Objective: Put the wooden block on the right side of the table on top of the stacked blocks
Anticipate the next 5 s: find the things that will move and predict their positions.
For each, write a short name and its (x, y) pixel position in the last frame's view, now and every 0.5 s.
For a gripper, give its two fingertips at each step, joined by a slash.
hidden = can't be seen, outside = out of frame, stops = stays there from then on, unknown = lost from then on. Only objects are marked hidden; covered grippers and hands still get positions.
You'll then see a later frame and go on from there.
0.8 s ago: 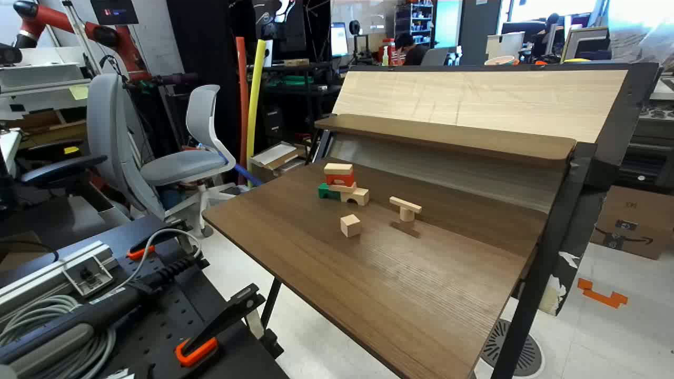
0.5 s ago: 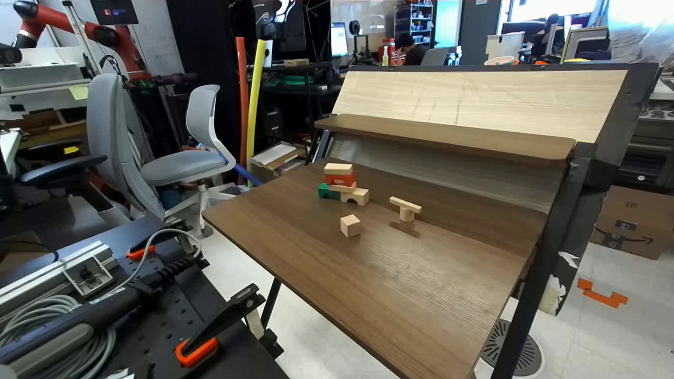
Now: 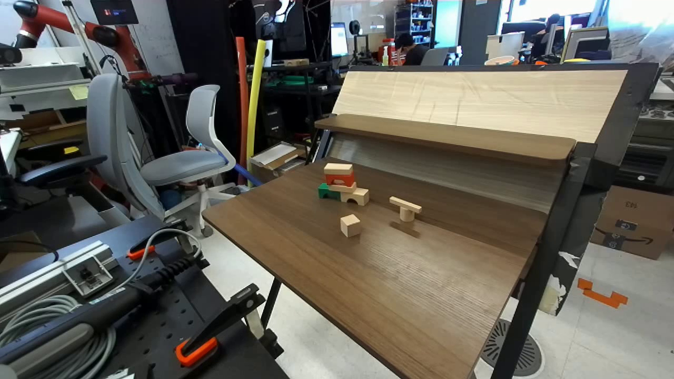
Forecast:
gripper: outside outside outside (323, 107)/(291, 108) (354, 158)/(324, 153) (373, 152)/(345, 145) (373, 152)/(345, 145) (371, 164)/(343, 156) (366, 188)/(340, 177) (369, 207)/(346, 191) (365, 222)/(342, 204)

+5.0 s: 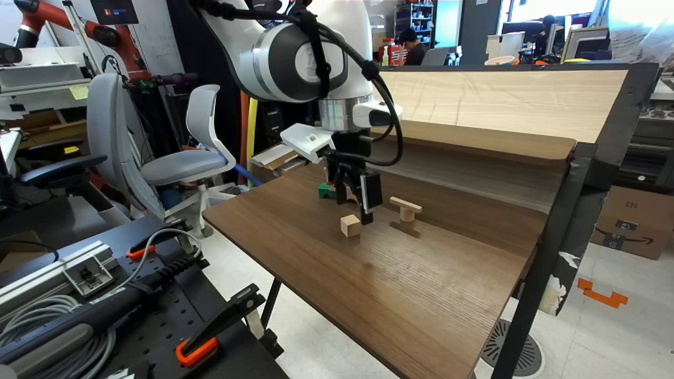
plain wooden cube: (351, 225) (351, 225) (351, 225) (351, 217) (351, 192) (348, 167) (340, 158) (337, 155) (335, 154) (336, 158) (337, 160)
gripper: (365, 222)/(342, 204) (363, 230)/(341, 212) (359, 235)/(344, 222) (356, 228)/(348, 221) (357, 197)/(349, 191) (355, 170)/(347, 165) (345, 164)/(338, 159) (341, 161)/(333, 156) (341, 157)/(334, 152) (342, 159)/(335, 154) (343, 166)/(335, 159)

